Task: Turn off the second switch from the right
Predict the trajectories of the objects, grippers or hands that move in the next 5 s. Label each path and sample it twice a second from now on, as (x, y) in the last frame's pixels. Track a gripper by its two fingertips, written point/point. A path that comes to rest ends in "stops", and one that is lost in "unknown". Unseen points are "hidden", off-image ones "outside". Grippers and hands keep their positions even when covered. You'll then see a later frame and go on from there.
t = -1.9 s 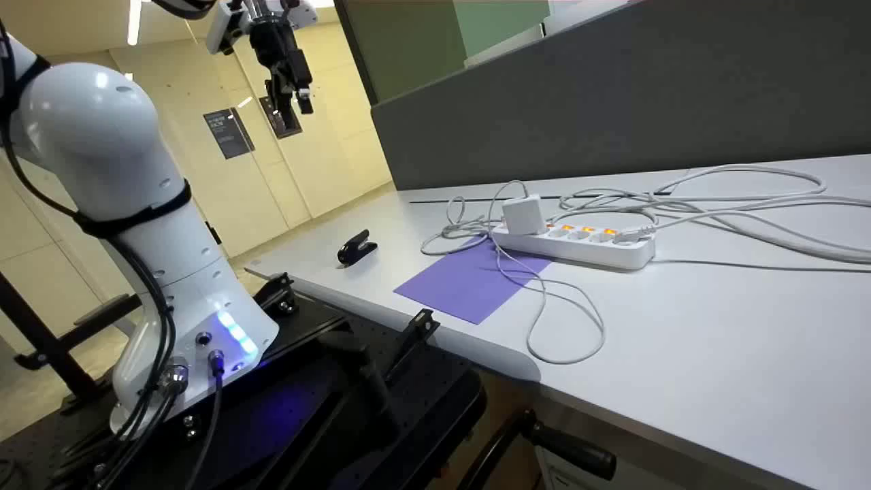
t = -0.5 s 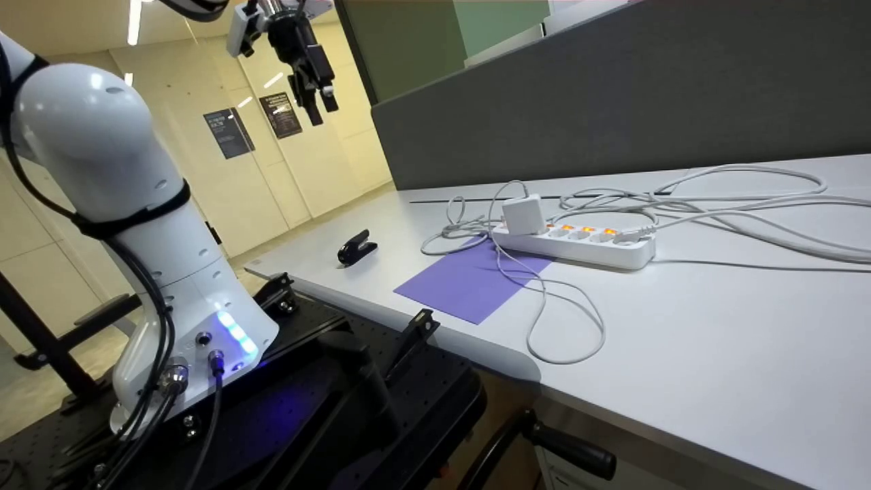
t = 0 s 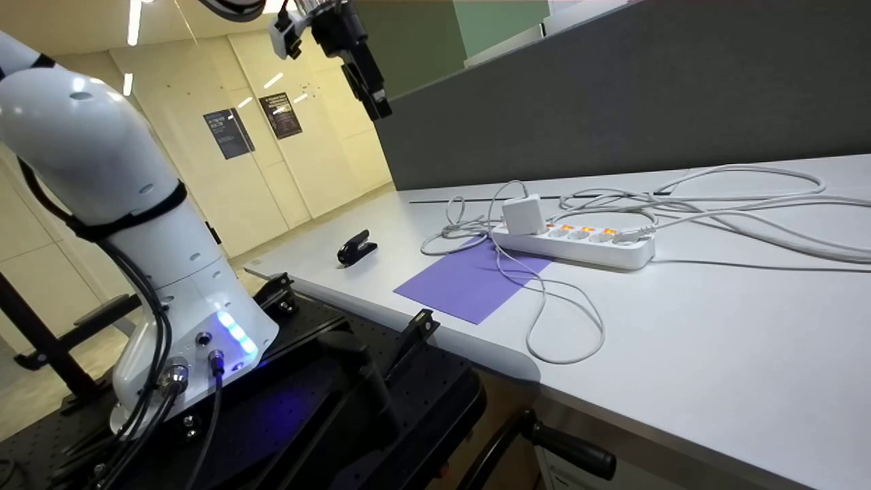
gripper: (388, 114)/(378, 118) (395, 114)/(384, 117) (444, 106)/(421, 108) (477, 86)/(434, 92) (488, 93)/(446, 97) (562, 120)/(517, 119) (619, 124)/(570, 132) (623, 121)/(574, 130) (615, 138)/(568, 144) (581, 185)/(558, 184) (577, 196)/(575, 196)

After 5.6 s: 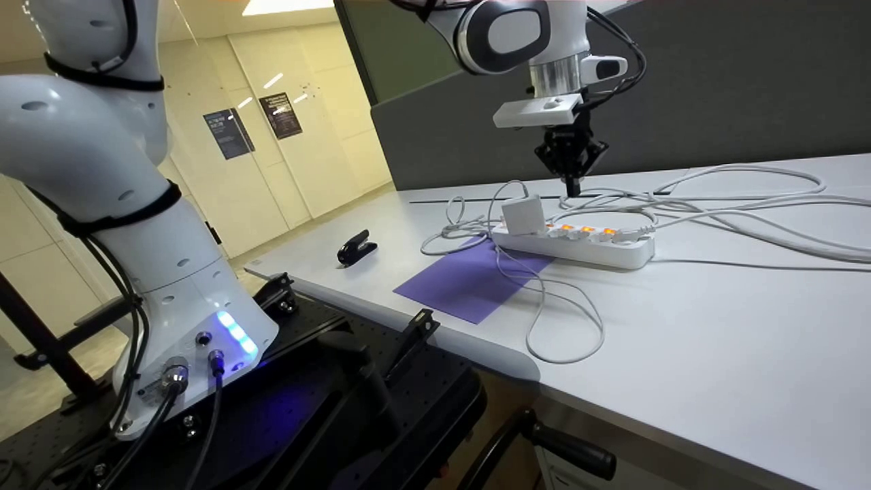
gripper: (576, 195)/(575, 195) (574, 197)/(573, 197) (575, 217)/(575, 217) (582, 217)/(582, 217) (587, 220)/(586, 220) (586, 224)/(585, 224) (583, 228)/(583, 227) stops

